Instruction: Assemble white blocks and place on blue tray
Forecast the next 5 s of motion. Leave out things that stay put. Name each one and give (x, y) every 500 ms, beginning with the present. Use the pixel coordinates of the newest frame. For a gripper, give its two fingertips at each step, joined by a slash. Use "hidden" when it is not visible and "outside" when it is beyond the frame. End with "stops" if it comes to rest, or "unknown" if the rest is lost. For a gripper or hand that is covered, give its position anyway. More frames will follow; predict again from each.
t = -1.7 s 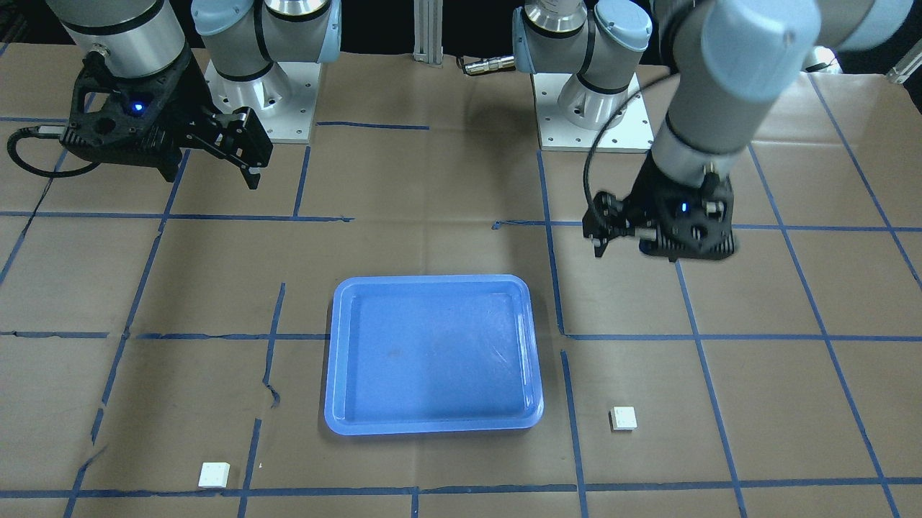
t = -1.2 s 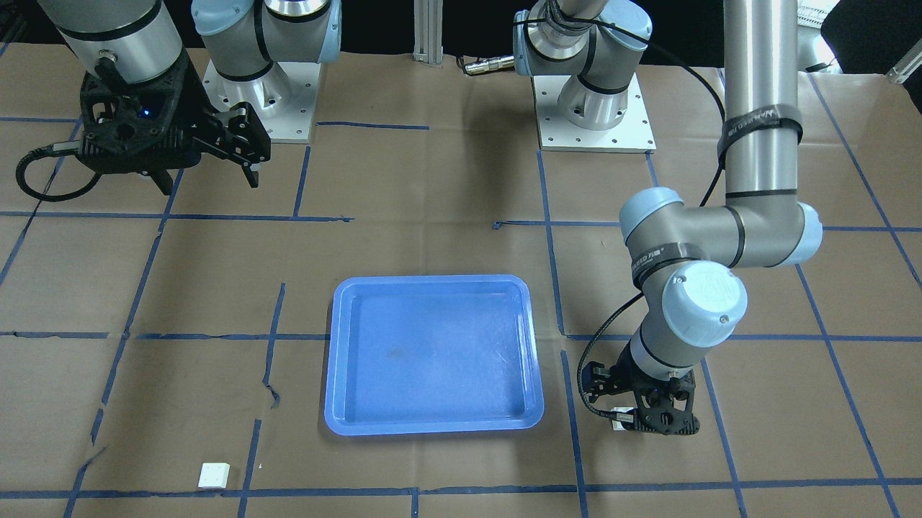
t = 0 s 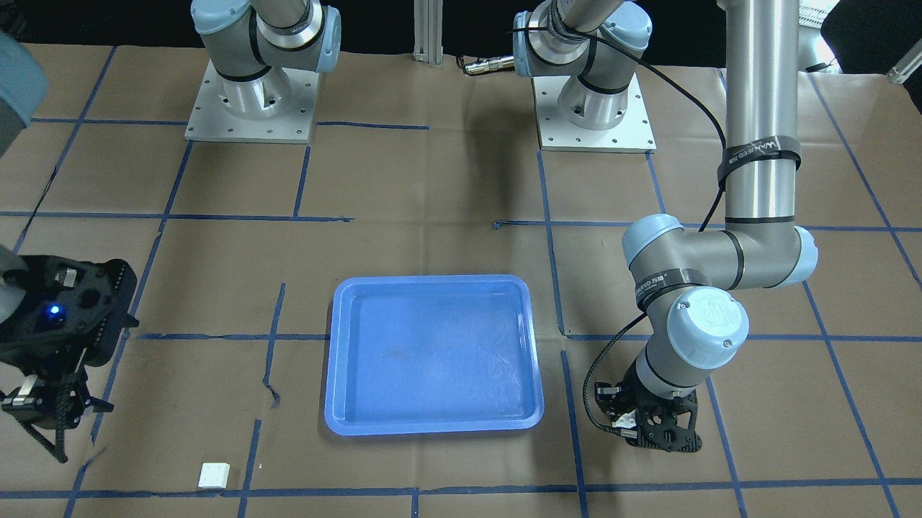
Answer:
small white block: (625, 422) hidden (454, 342) (449, 341) (441, 340) stops
small white block: (213, 475) (213, 475) (213, 475) (213, 475) (213, 475) (213, 475) (215, 473) (216, 472) (239, 439) (264, 403) (346, 367)
robot's left gripper: (637, 419)/(611, 417) (611, 406)/(590, 401) (475, 357)/(464, 341) (442, 340)/(439, 322) (440, 348)/(438, 331) (448, 352)/(444, 323) (487, 295)/(475, 246) (576, 181)/(535, 136) (624, 160)/(560, 140) (650, 159)/(580, 156) (657, 167)/(586, 166)
robot's right gripper: (135, 321)/(108, 397) (143, 378)/(125, 452) (186, 412)/(174, 480) (204, 425)/(194, 488) (209, 429)/(198, 491) (210, 435)/(200, 493) (212, 451)/(206, 486) (210, 462)/(205, 487) (202, 461)/(196, 486) (254, 398)/(252, 422) (342, 347)/(339, 369)

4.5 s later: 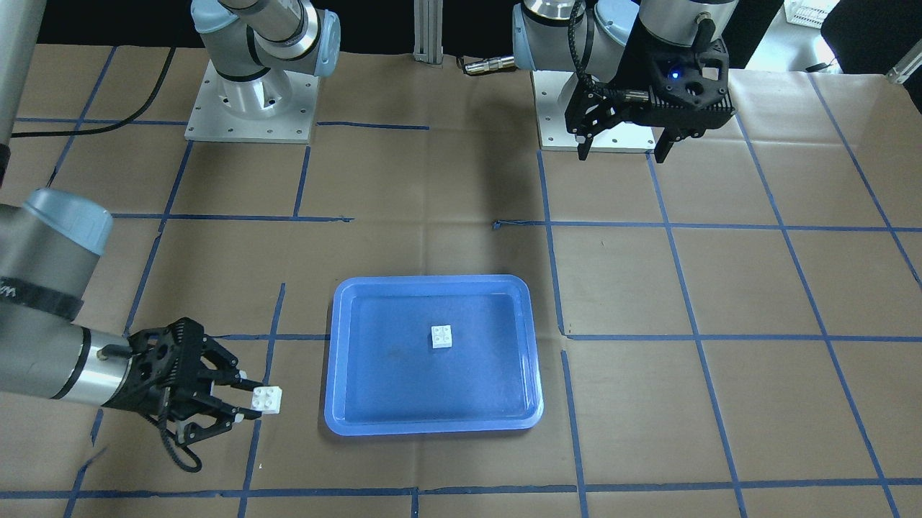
small white block: (267, 400) (354, 364) (401, 350) (420, 347) (421, 343) (422, 340) stops
robot's right gripper: (262, 389)/(259, 413) (350, 347)/(347, 368) (401, 340)/(398, 359) (414, 341)/(412, 359) (414, 339)/(413, 357) (416, 332)/(415, 350) (418, 331)/(416, 348) stops

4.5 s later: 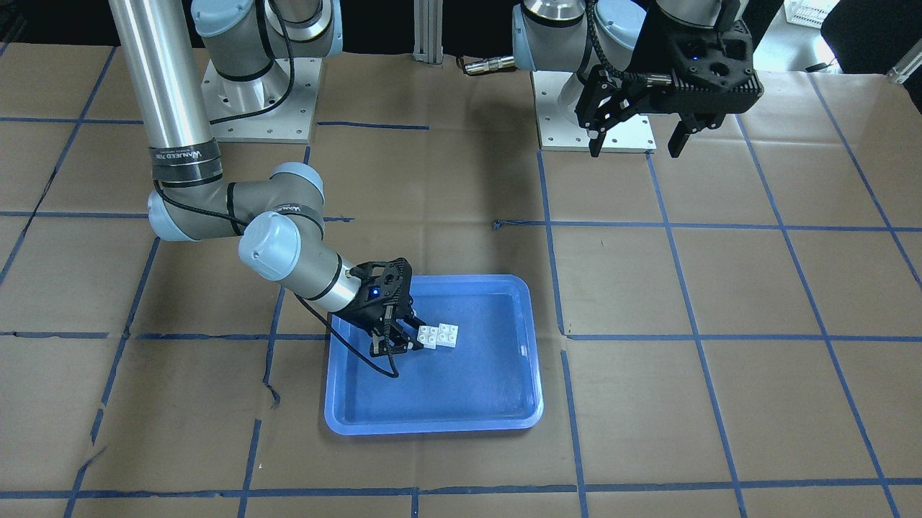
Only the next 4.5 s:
robot's right gripper: (422, 328)/(420, 346) (422, 328)/(420, 346) (424, 327)/(422, 345) (424, 322)/(421, 350) (424, 323)/(414, 371) (402, 323)/(379, 377) (336, 300)/(288, 347) (284, 241)/(215, 263) (273, 207)/(201, 210) (268, 197)/(196, 195)

